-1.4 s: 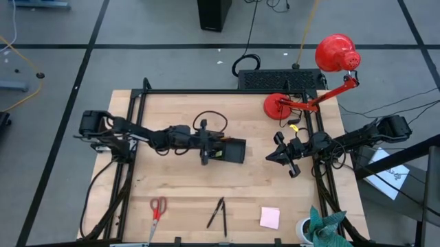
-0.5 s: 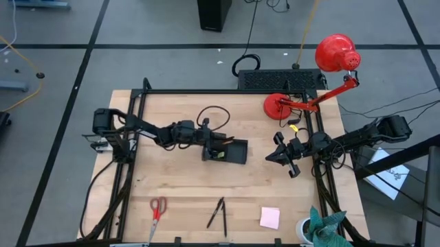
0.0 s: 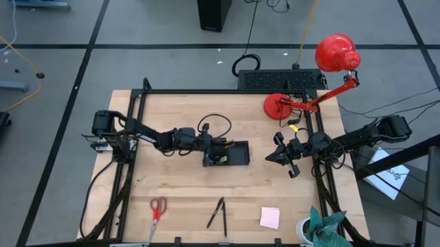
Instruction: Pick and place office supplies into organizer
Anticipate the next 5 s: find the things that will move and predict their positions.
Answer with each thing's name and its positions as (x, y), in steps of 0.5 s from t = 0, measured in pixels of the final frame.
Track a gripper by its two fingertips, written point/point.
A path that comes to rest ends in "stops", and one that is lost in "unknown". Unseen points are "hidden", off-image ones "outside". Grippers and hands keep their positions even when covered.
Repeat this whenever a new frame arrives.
robot's left gripper: (225, 145)/(225, 146) (225, 142)/(226, 146) (213, 152)/(213, 157) (194, 155)/(194, 155) (193, 157)/(193, 158) (193, 158)/(193, 159) (193, 158)/(193, 159) (193, 154)/(193, 155) (191, 154)/(191, 155) stops
robot's right gripper: (266, 159)/(266, 159) (266, 159)/(266, 159) (266, 160)/(266, 160) (264, 163)/(264, 163) (262, 165)/(262, 165) (242, 173)/(242, 166) (227, 196)/(228, 188) (218, 208)/(222, 203) (220, 212)/(225, 208) (220, 217)/(225, 214) (226, 213)/(231, 210)

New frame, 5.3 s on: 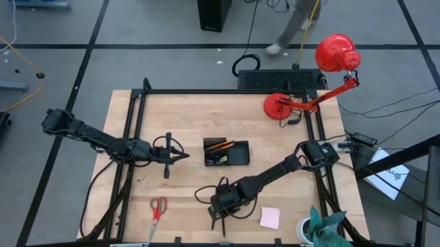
slim black pen: (223, 219) (229, 217) (232, 215) (229, 208) (230, 196) stops
robot's right gripper: (230, 210)/(233, 208) (237, 208)/(239, 207) (239, 203)/(240, 202) (235, 197)/(235, 197) (233, 188)/(233, 188) (231, 193)/(235, 190) (226, 194)/(231, 188) (230, 197)/(236, 192) (237, 199)/(242, 195) (244, 194)/(244, 193) (238, 189)/(238, 189)

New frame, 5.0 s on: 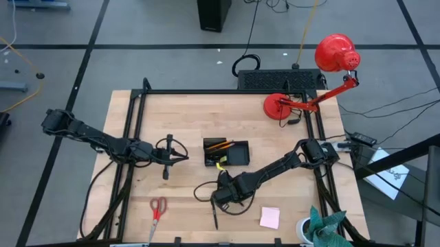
slim black pen: (231, 193) (225, 189) (216, 181) (210, 163) (217, 142) (214, 137) (212, 137) (208, 138) (208, 141) (212, 145) (212, 145)
robot's left gripper: (189, 157)/(189, 158) (189, 157)/(189, 158) (189, 157)/(189, 158) (189, 157)/(189, 158) (189, 157)/(189, 158) (189, 156)/(189, 157) (189, 156)/(189, 157) (189, 156)/(189, 157) (189, 156)/(189, 157) (188, 157)/(188, 158) (187, 167)/(186, 168)
robot's right gripper: (238, 189)/(238, 189) (225, 182)/(226, 182) (211, 186)/(211, 186) (204, 160)/(205, 160) (218, 137)/(218, 137) (210, 133)/(210, 133) (211, 133)/(211, 133) (206, 134)/(206, 133) (204, 135)/(208, 132) (206, 144)/(209, 141) (226, 167)/(226, 167)

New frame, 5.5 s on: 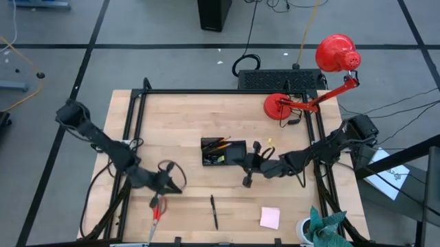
black retractable pen: (214, 212) (214, 212) (214, 212) (210, 211) (201, 210) (192, 208) (193, 207) (193, 204) (201, 199) (207, 196) (207, 197)
robot's left gripper: (182, 193)/(182, 194) (210, 208)/(210, 209) (221, 221)/(221, 222) (211, 216)/(210, 217) (203, 213)/(203, 214) (195, 218)/(195, 218) (182, 211)/(182, 212) (189, 198)/(189, 199) (207, 184)/(208, 185) (214, 191)/(214, 191) (211, 209)/(211, 210)
robot's right gripper: (232, 160)/(232, 160) (234, 174)/(234, 174) (235, 169)/(235, 169) stops

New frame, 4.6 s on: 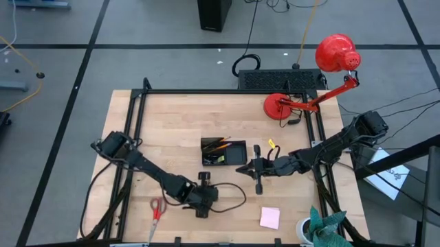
black retractable pen: (208, 196) (207, 197) (199, 194) (195, 191) (195, 189) (194, 188) (195, 186) (197, 185) (200, 183) (201, 183) (209, 175)
robot's left gripper: (216, 194)/(215, 194) (210, 208)/(209, 209) (194, 203)/(194, 204) (192, 205)/(192, 206) (200, 187)/(200, 189) (197, 181)/(198, 190) (200, 182)/(202, 191) (204, 183)/(205, 192) (202, 184)/(203, 191) (206, 188)/(206, 190) (220, 178)/(220, 180)
robot's right gripper: (236, 170)/(236, 170) (235, 170)/(235, 170) (235, 171)/(235, 171) (236, 171)/(236, 171) (239, 181)/(239, 181) (258, 155)/(258, 155) (262, 155)/(262, 155) stops

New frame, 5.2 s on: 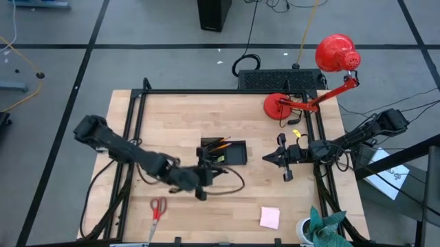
black retractable pen: (213, 172) (212, 145) (211, 141) (212, 140) (213, 141) stops
robot's left gripper: (222, 169)/(222, 171) (221, 151)/(221, 152) (217, 138)/(217, 140) (221, 143)/(221, 144) (221, 139)/(221, 145) (207, 146)/(206, 157) (159, 173)/(161, 181) (154, 189)/(156, 199) (150, 193)/(152, 203) (152, 193)/(156, 202) (158, 194)/(161, 205)

